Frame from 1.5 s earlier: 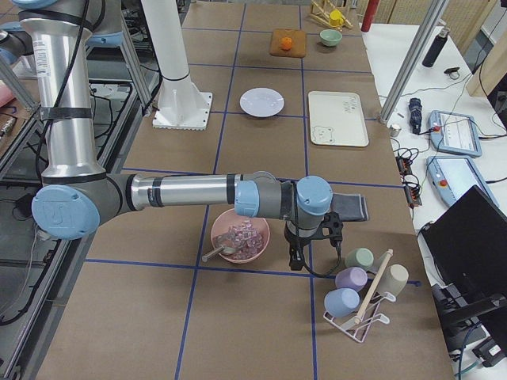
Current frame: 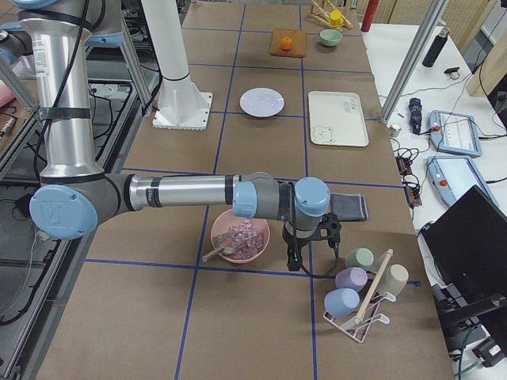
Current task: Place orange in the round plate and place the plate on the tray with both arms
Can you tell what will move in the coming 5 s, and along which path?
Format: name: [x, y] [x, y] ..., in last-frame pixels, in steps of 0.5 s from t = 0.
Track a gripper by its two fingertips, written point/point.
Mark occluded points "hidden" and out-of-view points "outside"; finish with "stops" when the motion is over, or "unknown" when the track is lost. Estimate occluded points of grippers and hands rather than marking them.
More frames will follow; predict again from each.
orange: [286, 44] [286, 44] [286, 44] [286, 44] [286, 44] [286, 44] [286, 44] [289, 45] [291, 46] [281, 64] [269, 85]
robot's left gripper: outside/[296, 1] outside/[296, 1] [300, 3]/[297, 10] [295, 19]/[292, 26] [290, 32]/[288, 40] [289, 38]/[286, 46] [286, 42]/[283, 49] [286, 42]/[284, 48] [293, 39]/[292, 46] [279, 65]/[280, 72] [263, 89]/[264, 97]
robot's right gripper: [289, 237]/[291, 265] [289, 237]/[291, 265] [290, 236]/[291, 264] [290, 235]/[292, 263] [291, 234]/[293, 262] [293, 232]/[295, 260] [293, 230]/[296, 258] [295, 228]/[298, 255] [300, 221]/[304, 248] [299, 219]/[304, 245] [300, 215]/[305, 242]

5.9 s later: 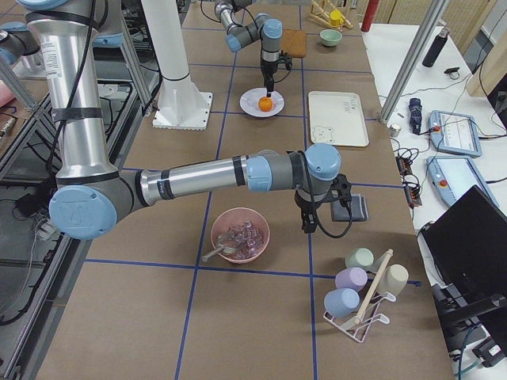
robot's left gripper: [266, 90]/[269, 100] [282, 62]/[285, 71] [298, 36]/[298, 47] [304, 29]/[306, 40] [309, 26]/[310, 36] stops
robot's right gripper: [300, 202]/[305, 228] [296, 169]/[297, 193] [288, 145]/[286, 165] [276, 116]/[273, 134] [261, 101]/[258, 119] [256, 104]/[253, 122] [257, 102]/[255, 119] [259, 103]/[256, 120] stops

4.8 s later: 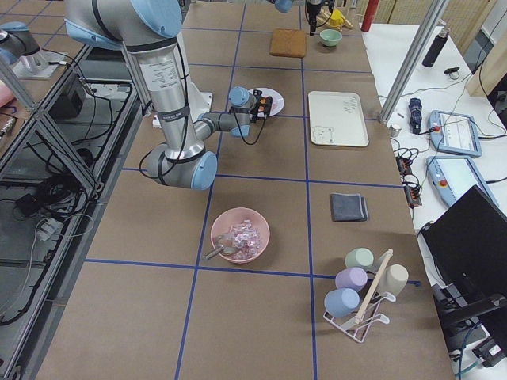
orange: [265, 104] [266, 102] [267, 100] [268, 98] [269, 95] [271, 92] [279, 85] [293, 82] [319, 90] [344, 99] [347, 102]
white round plate: [261, 102] [262, 101] [263, 99] [264, 97] [265, 96] [266, 94] [276, 87] [290, 85] [314, 93] [338, 101] [342, 104]
robot's right gripper: [262, 101]/[258, 118] [262, 101]/[259, 118] [263, 99]/[259, 115] [264, 101]/[262, 109] [264, 100]/[263, 102] [264, 95]/[264, 96] [268, 88]/[268, 89] [286, 85]/[285, 86] [314, 93]/[313, 94] [332, 101]/[332, 102] [338, 104]/[338, 105]

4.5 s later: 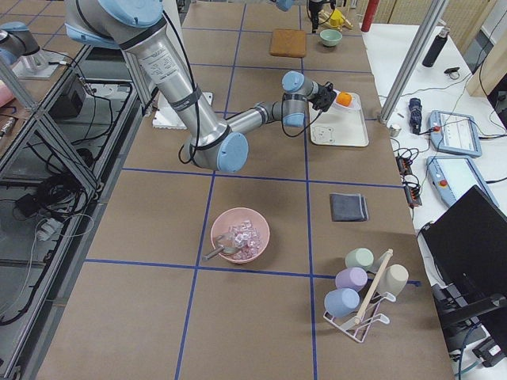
orange: [344, 99] [347, 102] [350, 105] [347, 108] stops
white round plate: [338, 101] [342, 104] [345, 107] [342, 110] stops
robot's left gripper: [312, 23]/[313, 35] [315, 19]/[316, 31] [315, 19]/[316, 30] [315, 18]/[316, 30] [316, 18]/[317, 29] [316, 17]/[317, 29] [317, 13]/[318, 25] outside/[315, 9] outside/[300, 7] [297, 1]/[294, 9] outside/[294, 6]
robot's right gripper: [332, 101]/[331, 102] [338, 104]/[337, 105] [340, 105]/[339, 106] [339, 106]/[337, 108] [333, 108]/[325, 123] [321, 119]/[316, 134] [319, 143]/[319, 159] [320, 163]/[327, 179] [307, 200]/[314, 223] [297, 223]/[302, 248] [292, 239]/[294, 265]

